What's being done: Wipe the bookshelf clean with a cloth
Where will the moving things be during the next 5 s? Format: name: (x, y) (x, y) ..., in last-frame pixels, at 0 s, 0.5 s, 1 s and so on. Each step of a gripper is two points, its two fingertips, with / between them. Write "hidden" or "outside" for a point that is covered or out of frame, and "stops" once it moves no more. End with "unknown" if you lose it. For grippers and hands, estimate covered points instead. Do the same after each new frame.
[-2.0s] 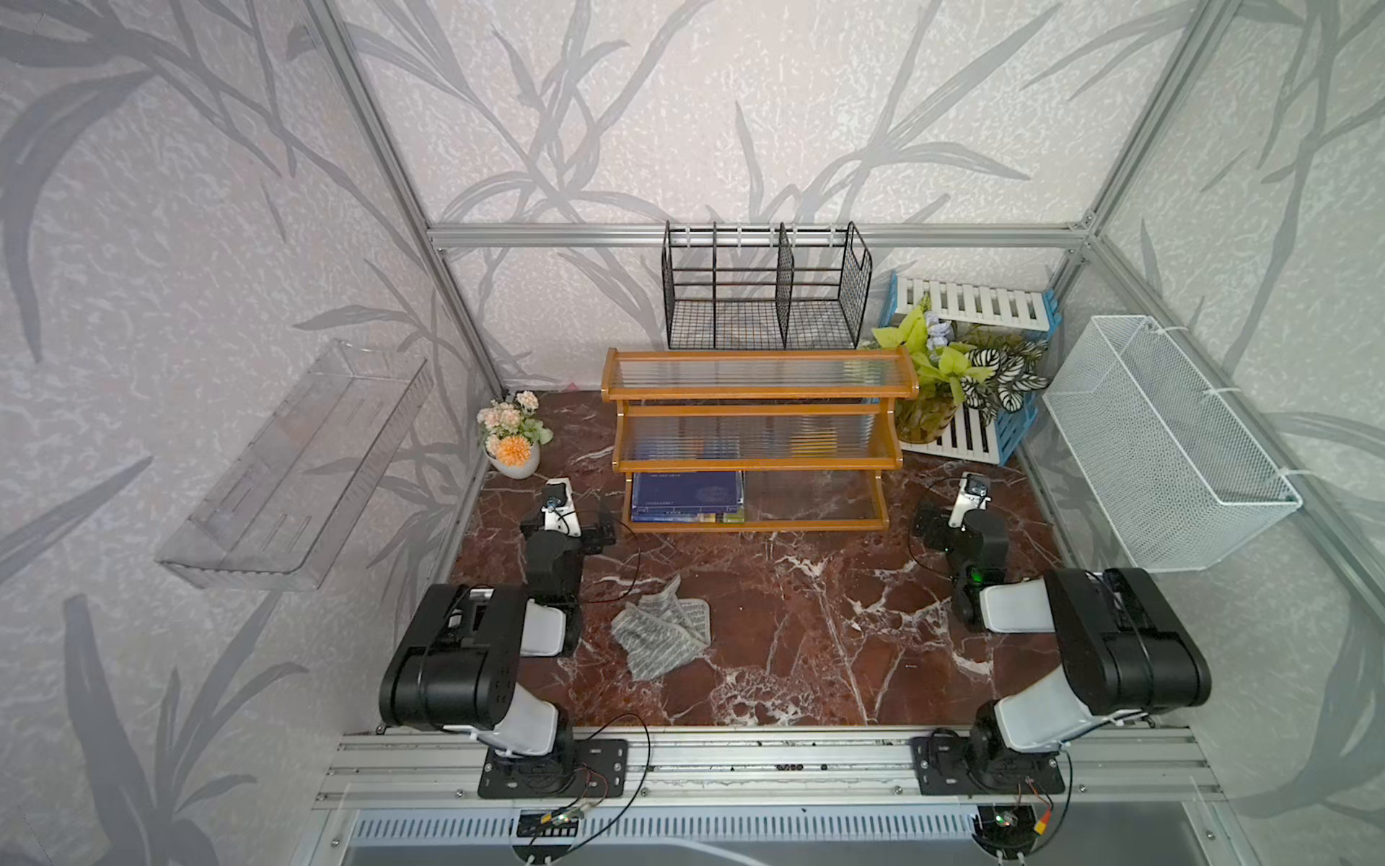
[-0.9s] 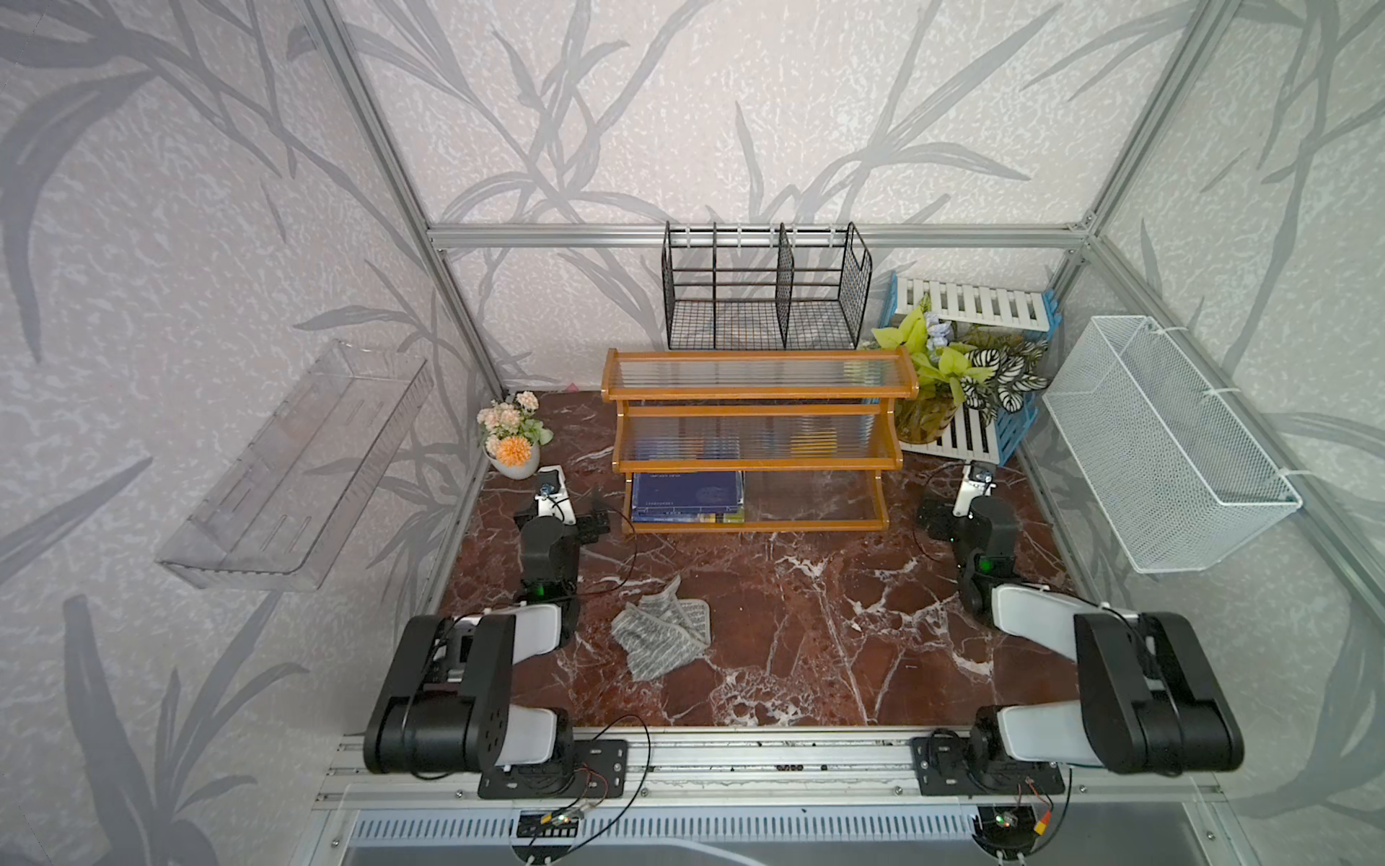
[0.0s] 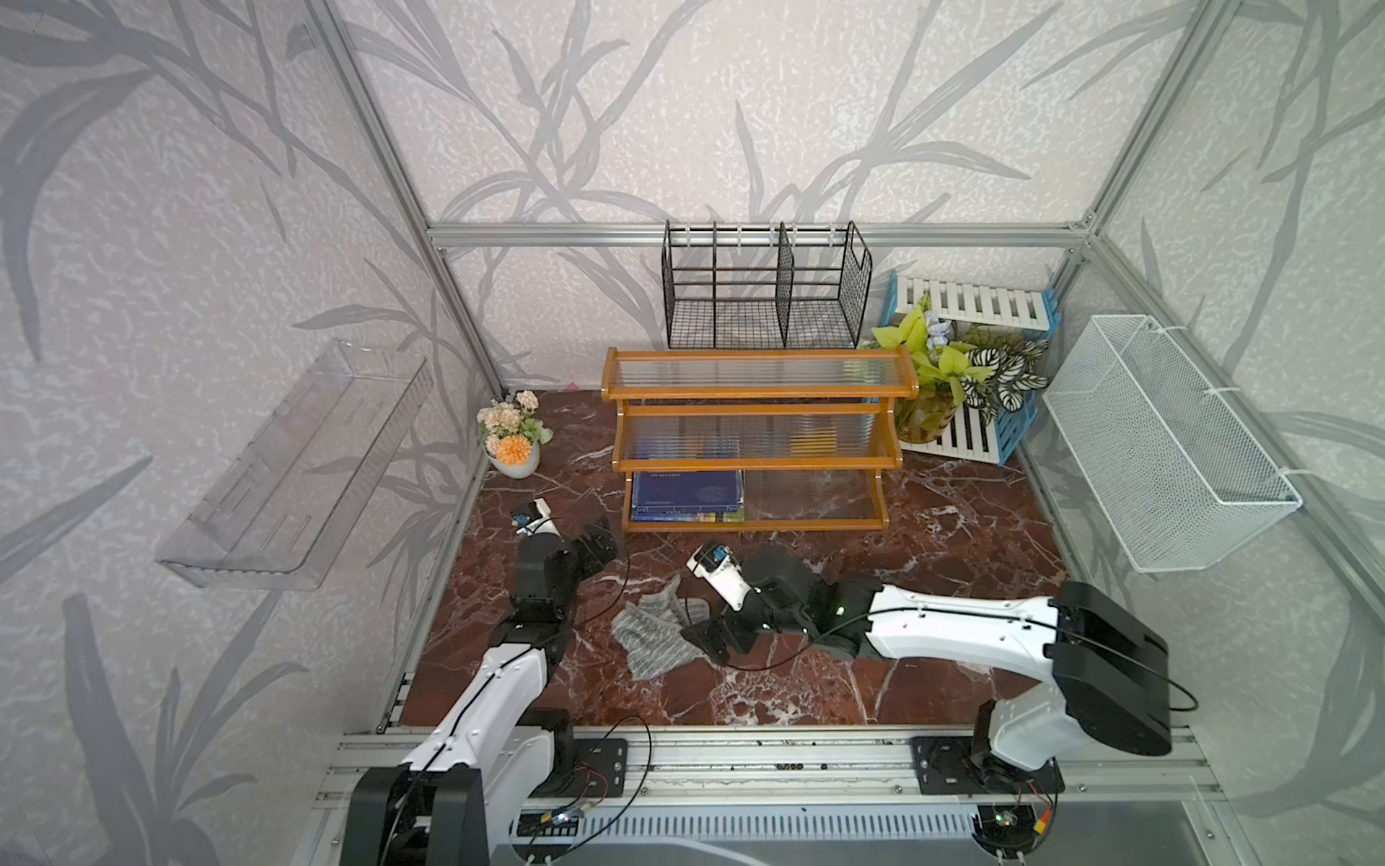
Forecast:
grey striped cloth: (662, 632) (660, 634) (658, 633) (689, 609) (756, 523) (768, 509) (776, 500) (797, 494) (830, 495) (809, 492) (777, 494)
left gripper: (589, 522)/(615, 526) (596, 524)/(616, 538) (597, 524)/(619, 539) (600, 521)/(621, 538) (606, 515)/(626, 528) (613, 512)/(631, 523) stops
right gripper: (679, 634)/(712, 658) (647, 634)/(676, 658) (654, 635)/(662, 643) (689, 605)/(698, 613) (764, 534)/(771, 529) (766, 518)/(774, 514) (770, 508)/(779, 504) (787, 500)/(796, 495) (819, 496)/(828, 491) (805, 490)/(813, 485) (772, 494)/(780, 488)

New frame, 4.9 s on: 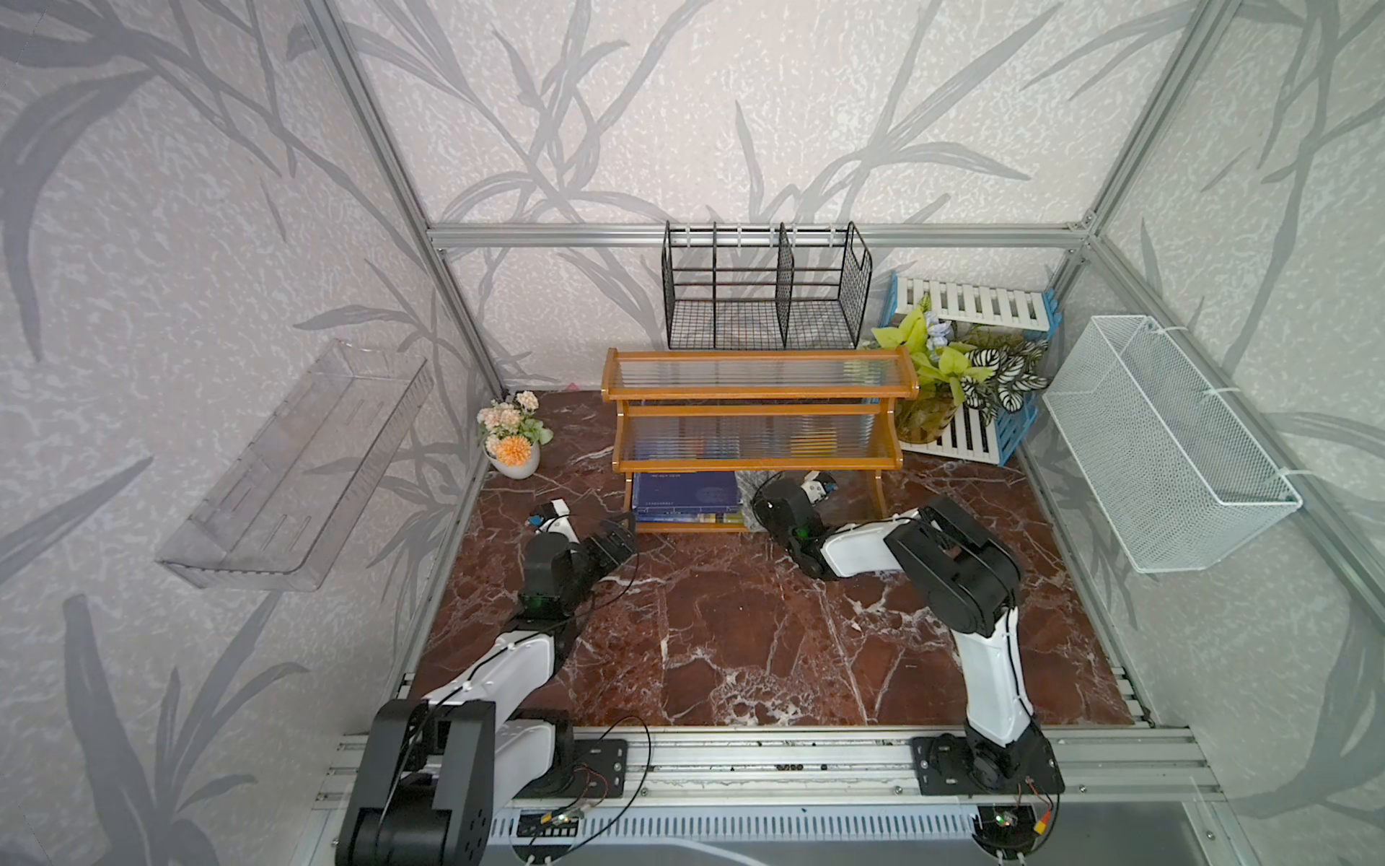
grey striped cloth: (764, 494) (829, 496) (796, 498) (764, 507) (826, 528) (918, 542) (924, 529) (904, 500) (859, 460) (734, 444) (651, 451)
right gripper: (760, 494)/(768, 487) (820, 494)/(829, 489) (788, 494)/(796, 489) (766, 513)/(773, 507) (831, 534)/(837, 526) (925, 548)/(929, 540) (932, 532)/(937, 523) (911, 506)/(916, 497) (863, 468)/(868, 460) (738, 455)/(744, 449) (647, 462)/(654, 455)

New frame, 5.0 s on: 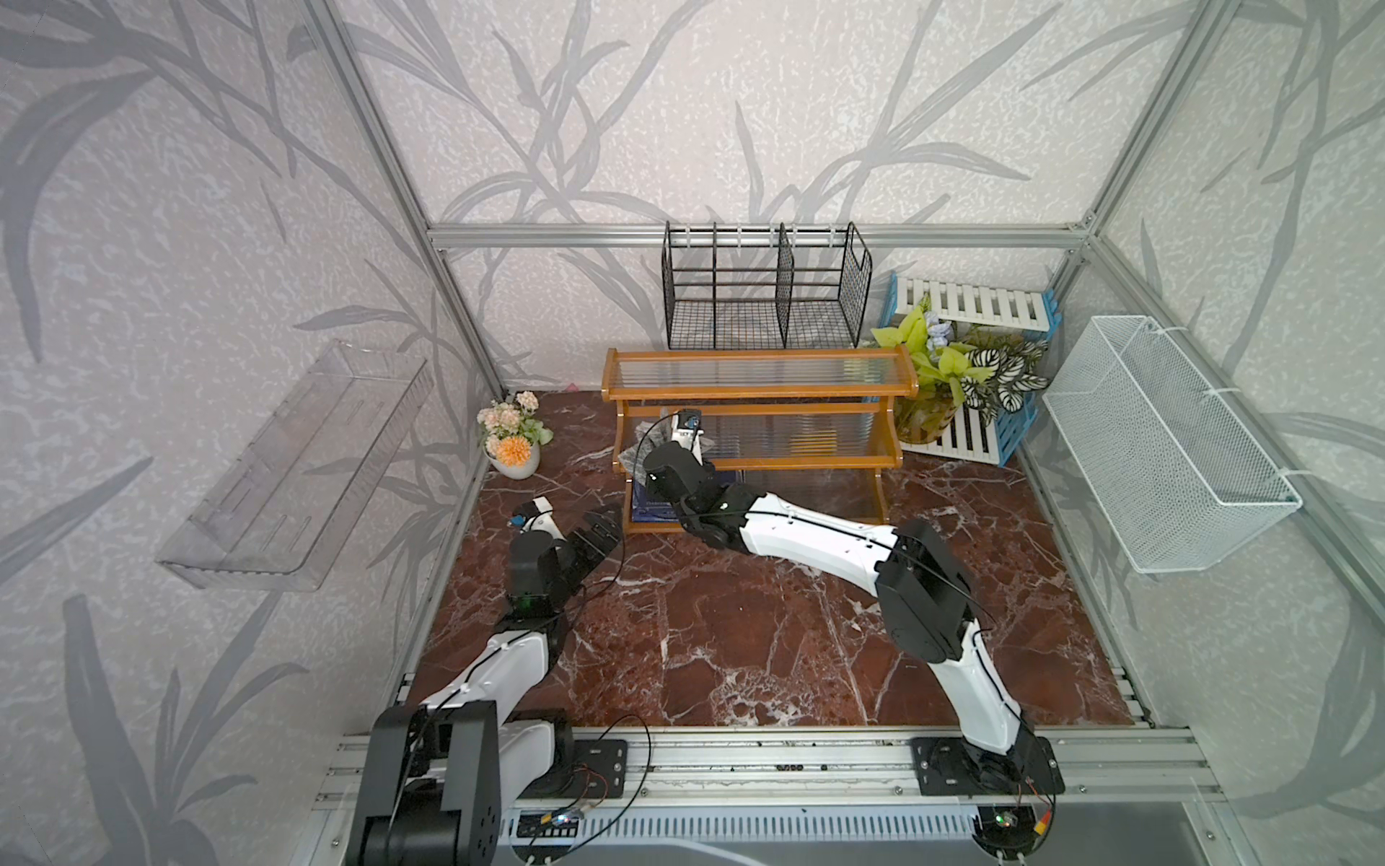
grey striped cloth: (649, 452) (675, 429) (748, 429) (813, 428) (830, 427) (710, 435) (652, 441) (793, 430) (884, 447) (821, 456) (695, 396)
right gripper: (647, 463)/(654, 457) (647, 444)/(656, 437) (723, 438)/(731, 431) (791, 435)/(800, 428) (808, 433)/(817, 427) (694, 445)/(702, 439) (640, 454)/(649, 448) (772, 438)/(780, 432) (862, 449)/(871, 443) (829, 471)/(836, 462) (709, 405)/(716, 397)

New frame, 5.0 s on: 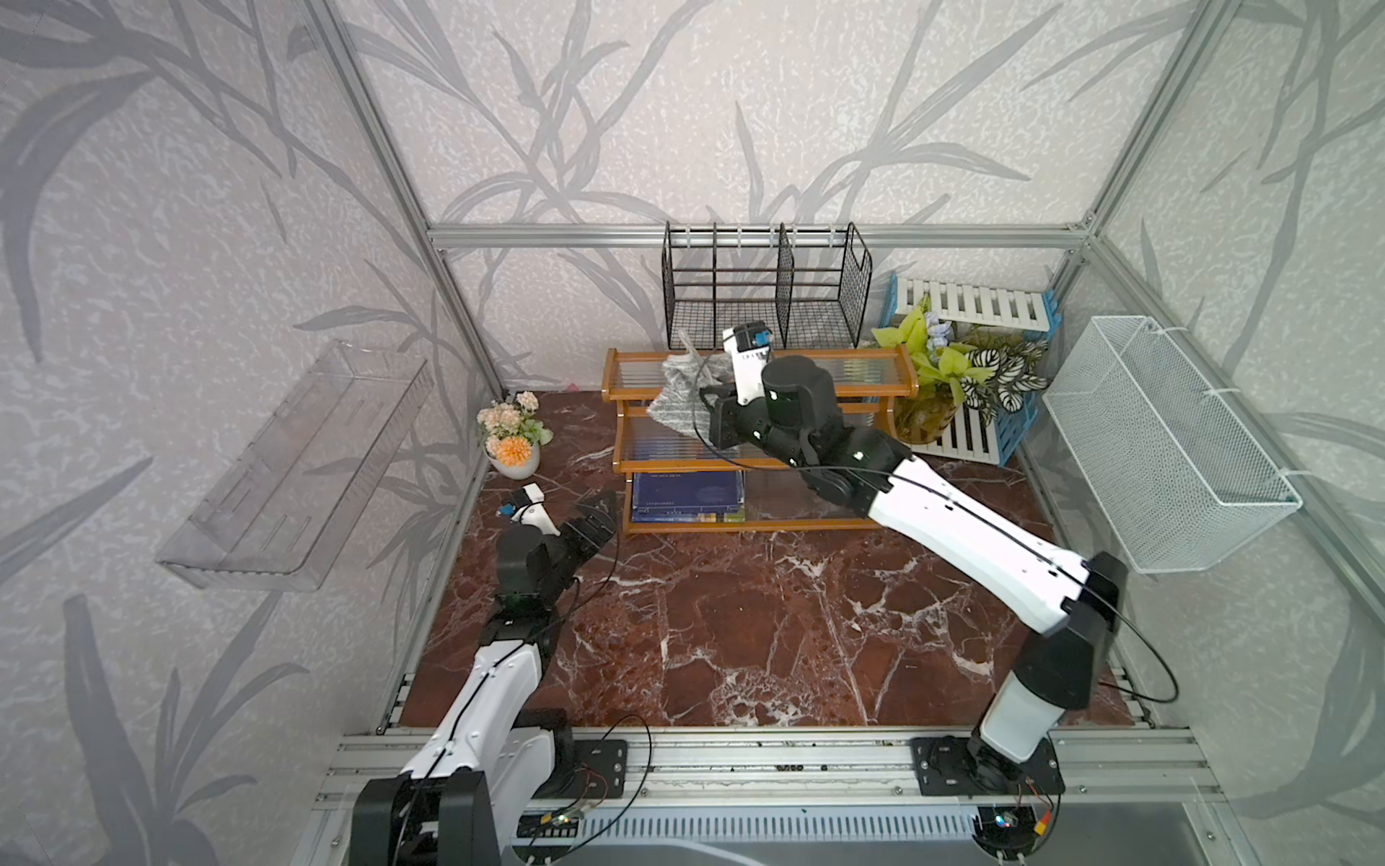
grey striped cloth: (686, 392) (641, 370) (646, 371) (710, 349) (831, 353) (873, 359) (740, 358) (655, 369) (641, 384) (718, 407) (902, 450)
right gripper: (701, 401)/(708, 392) (651, 375)/(658, 366) (651, 381)/(657, 372) (704, 360)/(712, 354) (814, 355)/(822, 351) (865, 361)/(874, 355) (733, 367)/(742, 361) (655, 379)/(661, 370) (648, 391)/(655, 382) (727, 415)/(734, 406) (911, 459)/(918, 451)

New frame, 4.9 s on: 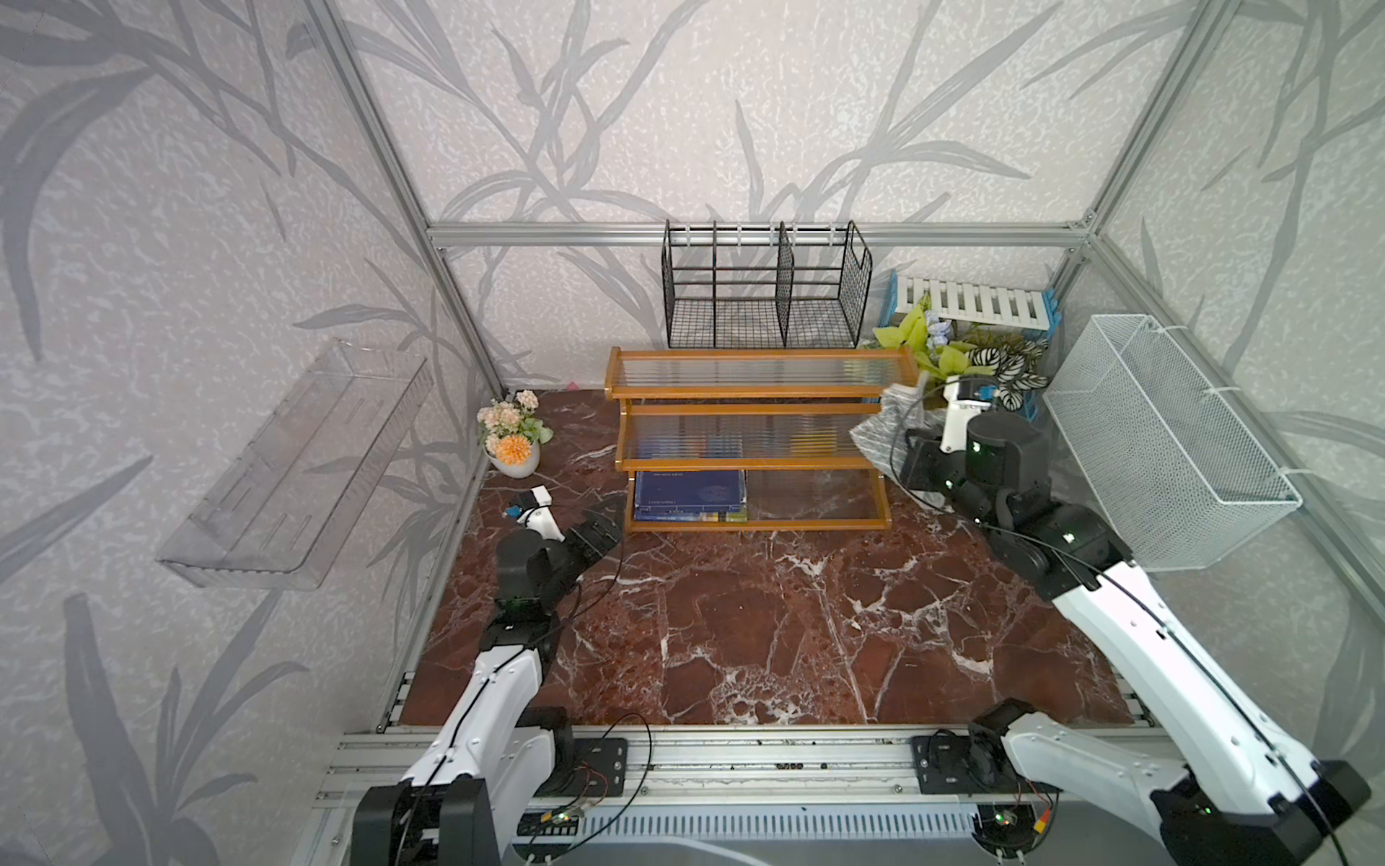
grey striped cloth: (889, 431) (952, 526) (920, 530) (908, 509) (902, 504) (908, 485) (912, 453) (928, 433) (923, 450) (910, 454) (909, 436)
right gripper: (902, 444)/(909, 435) (946, 522)/(952, 513) (915, 515)/(920, 507) (901, 497)/(906, 488) (897, 496)/(901, 488) (905, 480)/(910, 471) (911, 458)/(916, 449) (929, 439)/(933, 430) (922, 450)/(927, 442) (909, 454)/(913, 446) (909, 432)/(914, 423)

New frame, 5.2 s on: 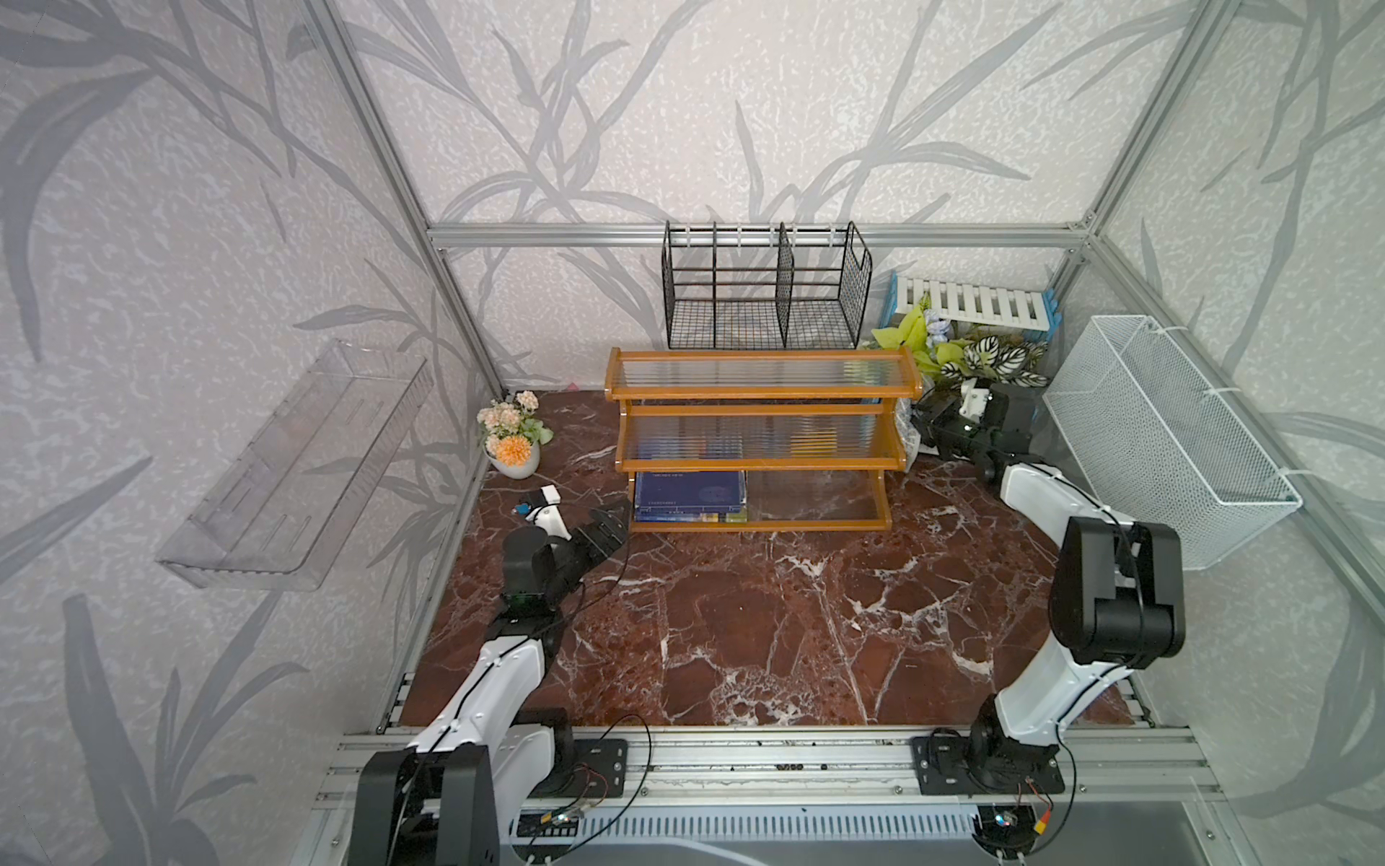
grey striped cloth: (911, 427) (919, 394) (927, 368) (902, 420) (777, 518) (747, 585) (753, 578) (755, 578) (724, 562) (640, 534) (610, 533)
left gripper: (619, 502)/(632, 515) (619, 500)/(632, 513) (619, 500)/(632, 513) (620, 504)/(633, 518) (625, 523)/(642, 543) (645, 543)/(660, 569) (727, 569)/(723, 611) (759, 574)/(755, 603) (721, 569)/(724, 578) (630, 544)/(636, 551) (595, 539)/(599, 548)
right gripper: (911, 420)/(915, 411) (923, 390)/(928, 381) (929, 373)/(935, 365) (905, 423)/(911, 414) (780, 523)/(786, 512) (725, 569)/(731, 556) (786, 548)/(796, 528) (804, 560)/(814, 539) (813, 556)/(824, 534) (821, 551)/(832, 530) (833, 543)/(846, 524)

